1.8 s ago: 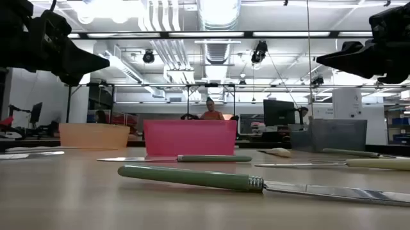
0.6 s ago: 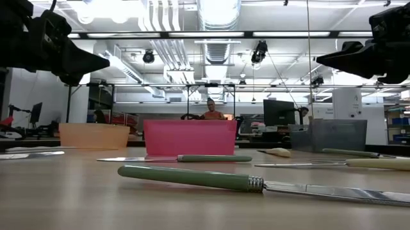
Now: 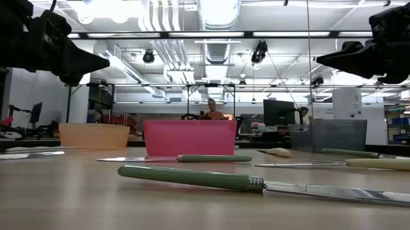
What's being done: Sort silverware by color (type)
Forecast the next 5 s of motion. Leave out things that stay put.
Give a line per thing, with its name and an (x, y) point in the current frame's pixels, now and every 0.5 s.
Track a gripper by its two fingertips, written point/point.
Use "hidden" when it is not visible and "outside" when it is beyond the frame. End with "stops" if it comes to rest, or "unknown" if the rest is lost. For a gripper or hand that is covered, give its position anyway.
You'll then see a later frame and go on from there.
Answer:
robot's left gripper: (109, 64)/(109, 64) (109, 64)/(109, 64) (109, 64)/(109, 64) (109, 45)/(109, 45) (106, 23)/(106, 23) outside outside outside (173, 15)/(173, 15) (178, 16)/(178, 16) (178, 16)/(178, 16)
robot's right gripper: (323, 74)/(316, 71) (323, 74)/(316, 71) (322, 74)/(316, 71) (321, 50)/(314, 58) (308, 44)/(307, 53) (304, 30)/(298, 43) (293, 60)/(295, 73) (338, 83)/(344, 96) (380, 111)/(383, 120) (388, 136)/(392, 142) (395, 152)/(396, 154)

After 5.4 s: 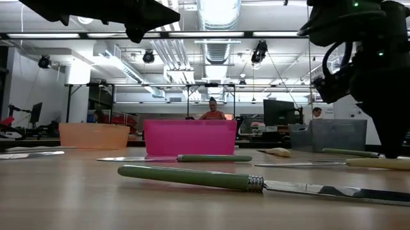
yellow-handled knife: (384, 163) (384, 163) (369, 144) (352, 124) (334, 103) (314, 76) (297, 77) (322, 87) (330, 101) (333, 112) (331, 114)
robot's right gripper: (396, 159)/(396, 157) (390, 173)/(391, 167) (373, 167)/(373, 166) (364, 146)/(364, 146) (310, 101)/(311, 101) (300, 77)/(301, 77) (283, 81)/(284, 81) (315, 92)/(315, 92) (321, 106)/(322, 106) (325, 117)/(326, 117) (321, 118)/(322, 118)

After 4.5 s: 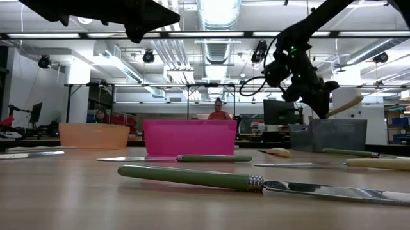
yellow-handled knife: (333, 112) (330, 114) (328, 117) (329, 120) (330, 124) (329, 129) (329, 134) stops
robot's left gripper: (178, 17)/(178, 17) (178, 18)/(178, 18) (178, 18)/(178, 18) (178, 18)/(178, 18) (178, 18)/(178, 18) (178, 18)/(178, 18) (178, 18)/(178, 18) (178, 19)/(178, 19) (164, 22)/(164, 22) (66, 79)/(66, 79) outside
robot's right gripper: (325, 117)/(326, 117) (321, 118)/(322, 118) (319, 120)/(320, 120) (321, 124)/(322, 124) (321, 125)/(322, 125) (321, 125)/(323, 124) (320, 119)/(323, 118) (297, 84)/(300, 85) (285, 41)/(286, 44) (303, 40)/(302, 44) (307, 48)/(305, 51)

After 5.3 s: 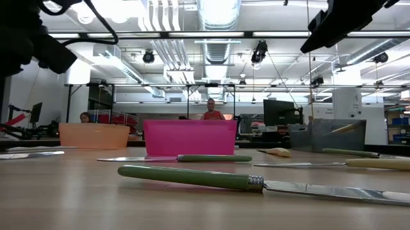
white-handled knife: (13, 156) (13, 156) (13, 156) (13, 156) (14, 149) (17, 125) (53, 57) (105, 23) (135, 36) (152, 59) (162, 88)
robot's left gripper: outside outside outside outside outside outside (62, 54)/(62, 54) (122, 17)/(122, 17) (147, 34)/(147, 34) (159, 54)/(159, 54) (157, 90)/(157, 90)

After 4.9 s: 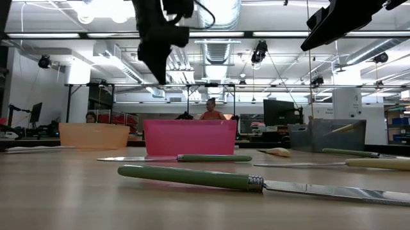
white-handled knife: (161, 86) (165, 95) (169, 105) (172, 112) (173, 114) (175, 116) (176, 119) (176, 123) (176, 128) stops
robot's left gripper: (161, 84)/(161, 84) (149, 100)/(149, 100) (166, 101)/(166, 101) (169, 112)/(169, 112) (172, 116)/(172, 116) (174, 116)/(174, 116) (175, 116)/(175, 116) (175, 116)/(174, 116) (180, 99)/(180, 99) (193, 30)/(192, 29) (174, 23)/(170, 21)
robot's right gripper: (307, 46)/(304, 48) (307, 46)/(304, 48) (308, 49)/(305, 50) (308, 49)/(305, 50) (308, 49)/(305, 50) (308, 49)/(305, 50) (309, 49)/(305, 50) (309, 49)/(306, 51) (308, 49)/(306, 51) (309, 61)/(308, 65) (336, 96)/(336, 100)

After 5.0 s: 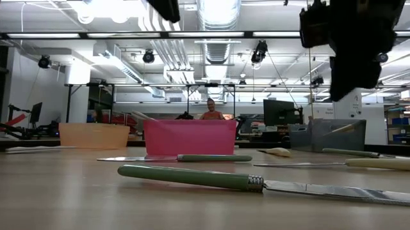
yellow-handled knife: (345, 164) (345, 164) (345, 164) (345, 164) (345, 164) (345, 164) (345, 164) (344, 164) (340, 134) (318, 89) (312, 81)
robot's left gripper: (174, 23)/(170, 21) (155, 38)/(153, 36) (149, 35)/(147, 33) (163, 28)/(163, 28) (163, 27)/(164, 27) (164, 27)/(164, 27) (163, 27)/(164, 27) (163, 27)/(164, 27) stops
robot's right gripper: (336, 96)/(336, 100) outside outside outside outside (393, 152)/(373, 144) (379, 177)/(362, 167) (368, 182)/(365, 180) (355, 137)/(354, 137) (316, 90)/(316, 91) (304, 75)/(305, 75)

